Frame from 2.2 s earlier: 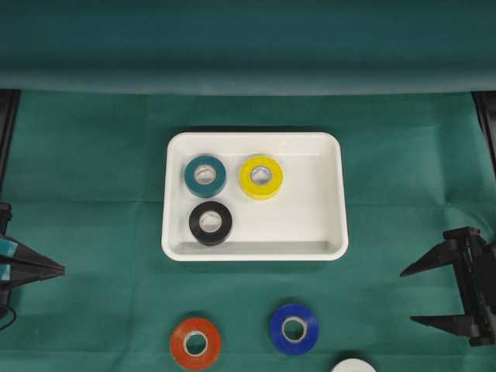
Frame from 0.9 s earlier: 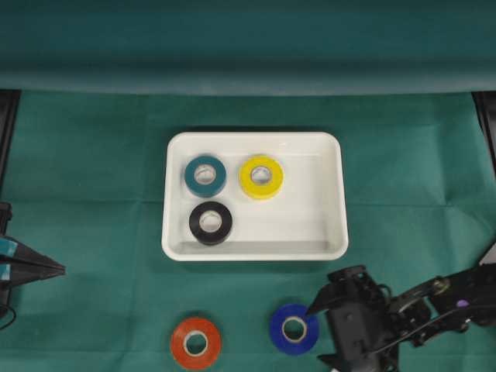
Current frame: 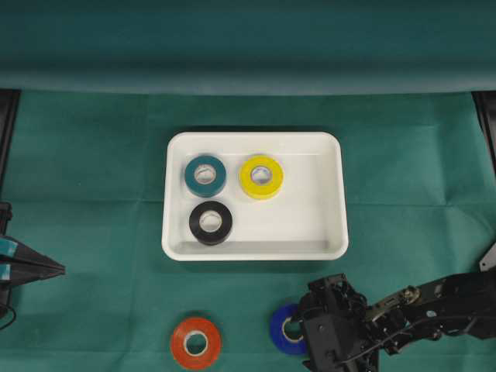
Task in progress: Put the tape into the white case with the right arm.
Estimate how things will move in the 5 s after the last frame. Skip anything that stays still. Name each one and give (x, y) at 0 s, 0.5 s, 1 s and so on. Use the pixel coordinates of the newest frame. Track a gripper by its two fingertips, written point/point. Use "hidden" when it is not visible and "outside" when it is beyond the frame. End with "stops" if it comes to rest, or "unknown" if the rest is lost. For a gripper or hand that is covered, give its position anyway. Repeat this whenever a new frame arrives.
blue tape roll: (294, 329) (294, 329) (291, 326) (289, 322) (292, 286) (299, 233) (306, 199) (309, 177) (301, 188) stops
yellow tape roll: (261, 177) (261, 177) (261, 177) (261, 177) (261, 177) (261, 177) (261, 177) (258, 176) (247, 174) stops
right gripper: (289, 322)/(302, 363) (287, 326)/(299, 363) (285, 330)/(294, 354) (286, 327)/(293, 351) (290, 294)/(294, 315) (296, 239)/(297, 259) (303, 205)/(301, 224) (309, 176)/(305, 200) (314, 169)/(309, 207) (335, 176)/(329, 214) (384, 187)/(377, 226)

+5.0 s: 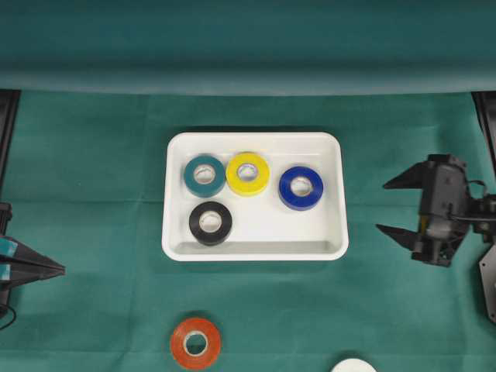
right gripper: (383, 186)/(376, 226) (387, 211)/(384, 252) (383, 245)/(388, 289) (372, 253)/(380, 297) (301, 282)/(312, 326) (235, 316)/(247, 361) (201, 334)/(216, 370) (190, 341)/(205, 370) (189, 344)/(202, 370) stops

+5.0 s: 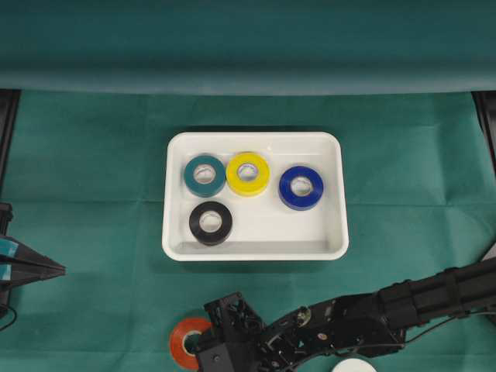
red tape roll: (195, 343) (195, 309) (196, 275) (196, 240) (212, 212) (249, 216) (251, 217) (257, 223) stops
right gripper: (190, 348)/(199, 370) (192, 314)/(199, 335) (193, 279)/(199, 300) (195, 245)/(198, 265) (210, 216)/(211, 236) (247, 221)/(248, 240) (250, 221)/(250, 241) (256, 199)/(256, 240) (296, 207)/(297, 248) (337, 216)/(338, 257) (377, 226)/(378, 267)

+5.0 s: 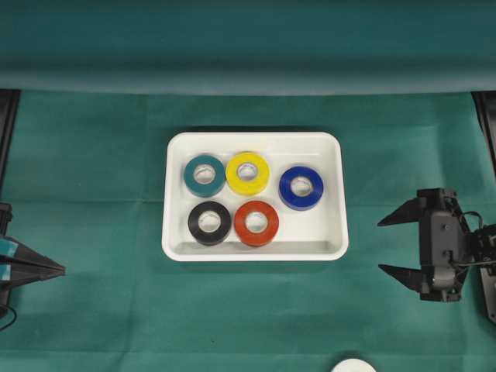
white tape roll: (353, 370) (353, 370) (353, 370) (353, 370) (353, 370) (352, 370) (346, 370) (337, 368) (326, 346) (316, 319) (313, 271)
right gripper: (377, 225)/(378, 266) (383, 279)/(395, 320) (374, 308)/(392, 350) (343, 334)/(364, 365) (325, 350)/(349, 370) (329, 357)/(348, 370) (327, 362)/(342, 370) (320, 357)/(334, 367) (313, 324)/(323, 341) (308, 289)/(314, 311) (308, 242)/(312, 263)

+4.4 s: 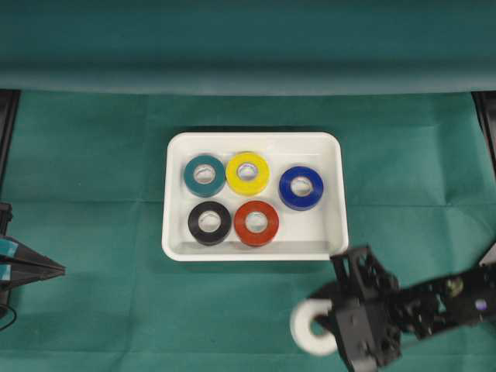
white tape roll: (316, 327) (314, 279) (311, 230) (303, 224) stops
right gripper: (308, 297)/(315, 319) (308, 250)/(312, 271) (309, 203)/(310, 223) (314, 188)/(312, 223) (328, 189)/(327, 229) (364, 194)/(360, 234) (404, 199)/(398, 240) (406, 217)/(403, 261) (411, 241)/(414, 285) (412, 247)/(417, 292) (412, 254)/(419, 299)

